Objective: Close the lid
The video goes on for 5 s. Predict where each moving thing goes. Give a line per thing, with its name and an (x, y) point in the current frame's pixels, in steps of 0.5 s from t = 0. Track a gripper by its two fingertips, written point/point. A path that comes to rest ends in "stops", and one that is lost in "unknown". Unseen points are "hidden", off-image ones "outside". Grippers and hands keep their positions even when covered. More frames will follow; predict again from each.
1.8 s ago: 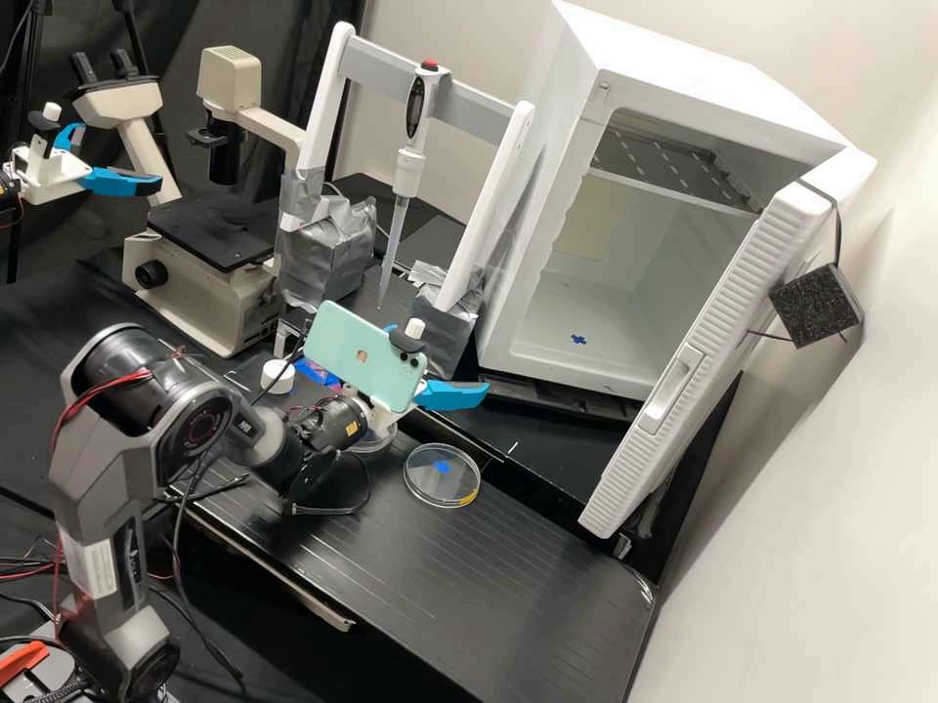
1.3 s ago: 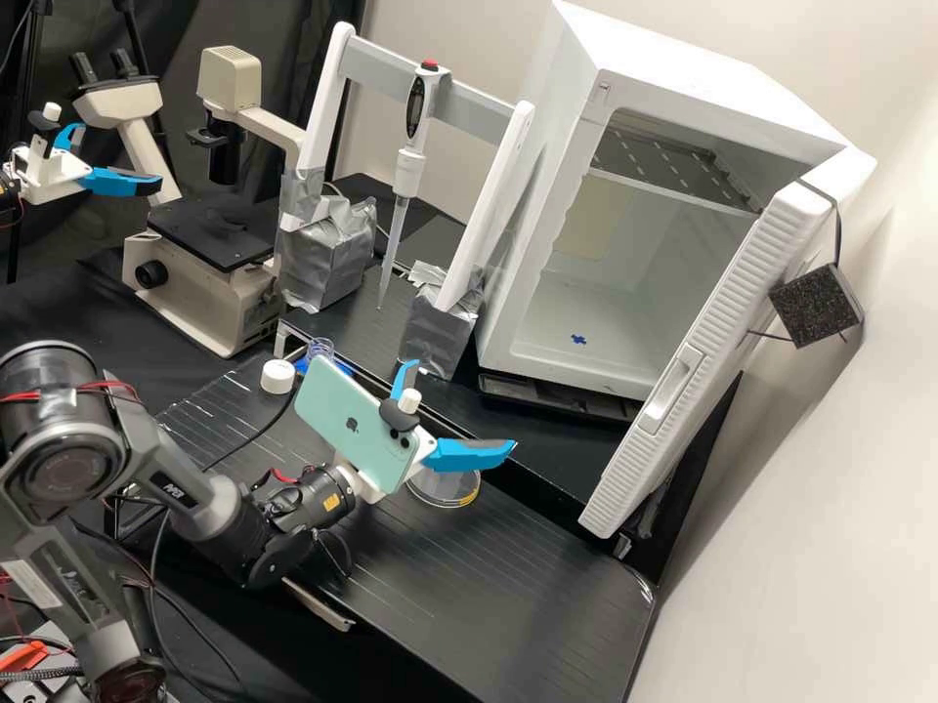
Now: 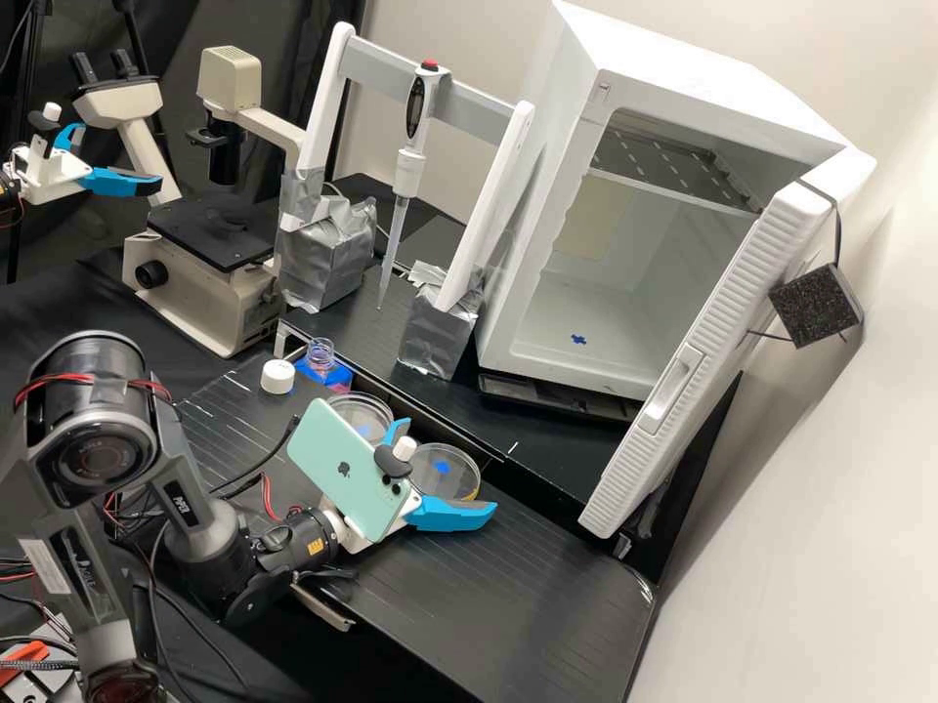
clear petri dish lid: (441, 475) (441, 475) (443, 475) (446, 476) (446, 476) (446, 476) (450, 479) (456, 484) stops
robot's right gripper: (479, 515)/(401, 433) (481, 516)/(403, 436) (485, 519)/(409, 439) (487, 521)/(413, 440) (475, 495)/(425, 442) (474, 492)/(423, 440) (474, 492)/(423, 440) (473, 492)/(423, 440) (478, 507)/(403, 430) (480, 508)/(405, 432) (488, 512)/(413, 431)

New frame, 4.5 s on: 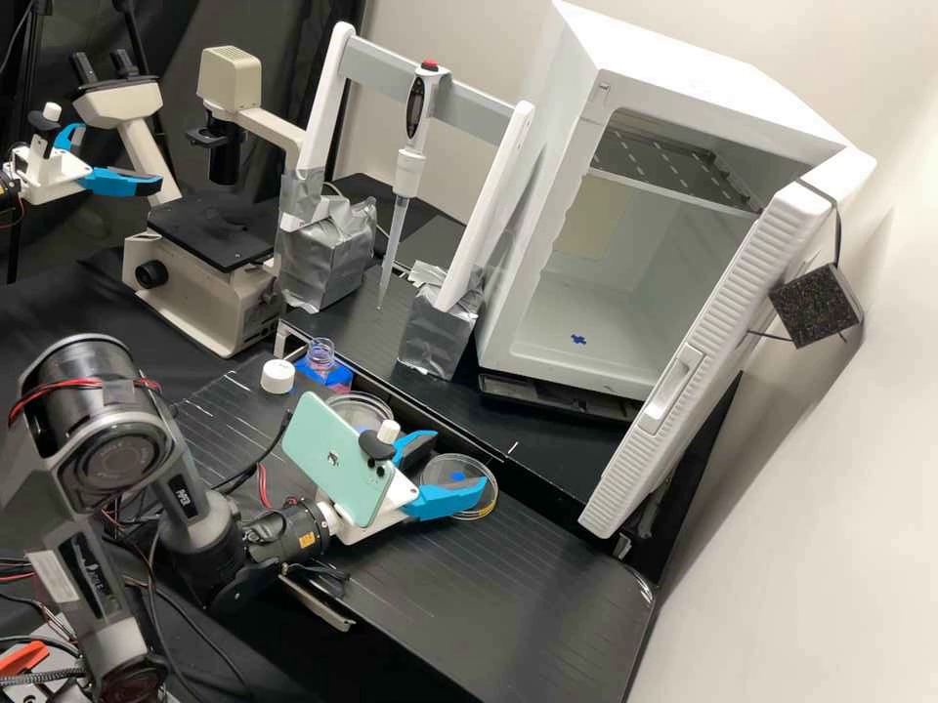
clear petri dish lid: (459, 485) (459, 485) (459, 485) (459, 485) (459, 485) (459, 486) (462, 492) (465, 498) stops
robot's right gripper: (480, 508)/(405, 432) (488, 512)/(413, 431) (486, 511)/(408, 427) (504, 526)/(428, 433) (509, 514)/(431, 421) (483, 510)/(402, 430) (487, 521)/(407, 442) (495, 530)/(416, 450) (490, 524)/(411, 441) (497, 547)/(425, 454) (496, 535)/(434, 462)

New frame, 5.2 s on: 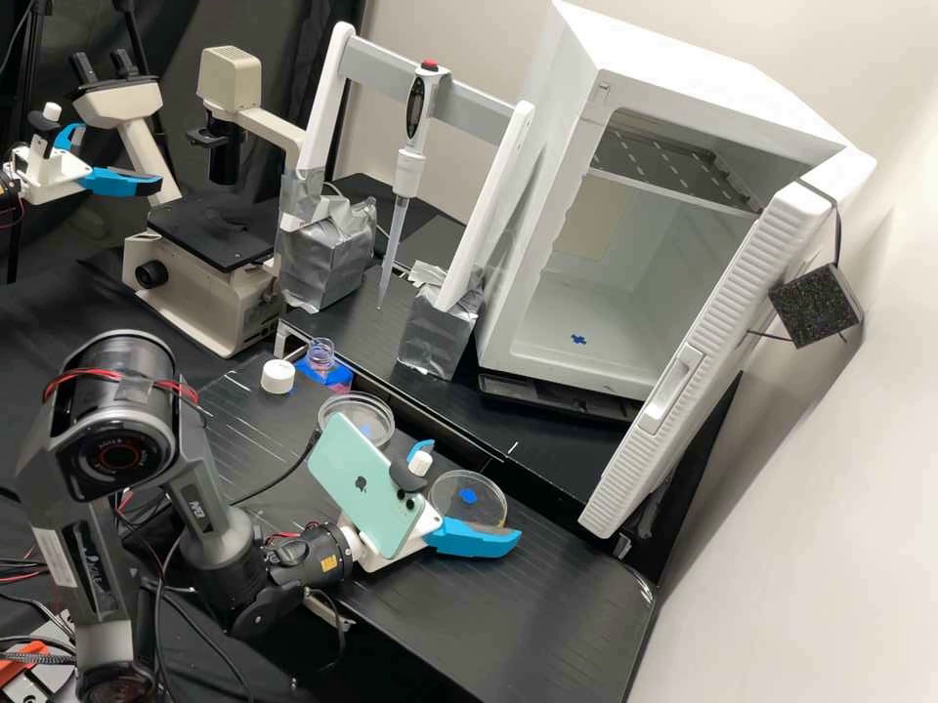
clear petri dish lid: (467, 502) (467, 502) (467, 499) (434, 457) (393, 406) (366, 380) (360, 393) (354, 406) (351, 414) (350, 415) (363, 419)
robot's right gripper: (495, 523)/(446, 466) (496, 524)/(446, 466) (497, 523)/(448, 465) (492, 527)/(443, 466) (451, 427)/(389, 376) (402, 384)/(332, 353) (391, 398)/(320, 373) (387, 407)/(317, 382) (387, 414)/(317, 392) (388, 417)/(318, 393) (404, 427)/(338, 394)

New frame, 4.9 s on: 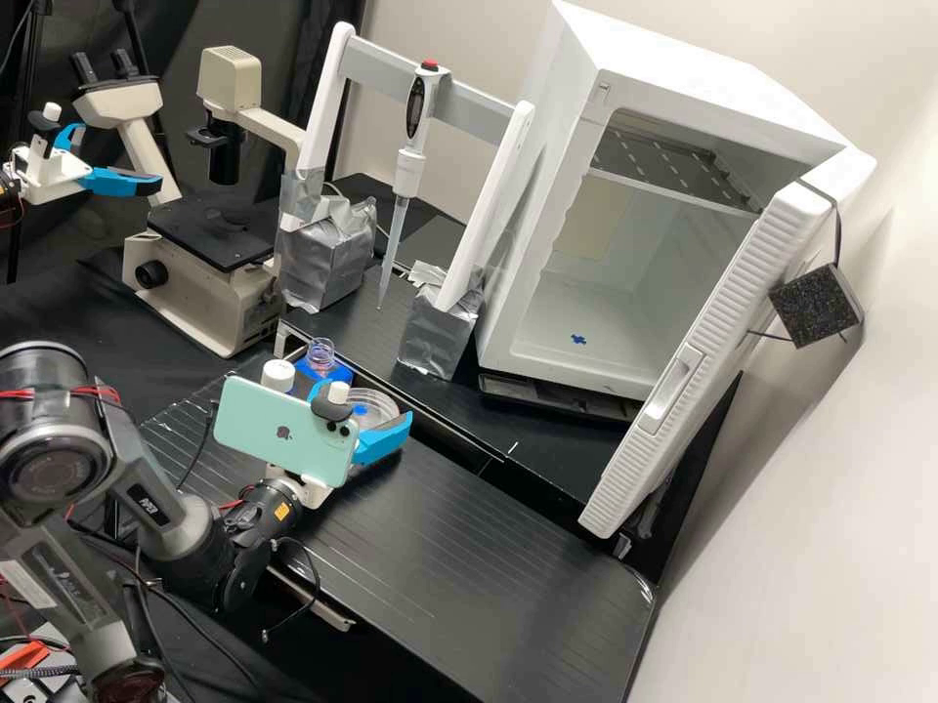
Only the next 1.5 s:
robot's right gripper: (402, 425)/(335, 393) (420, 445)/(322, 394) (433, 450)/(335, 393) (414, 380)/(305, 320)

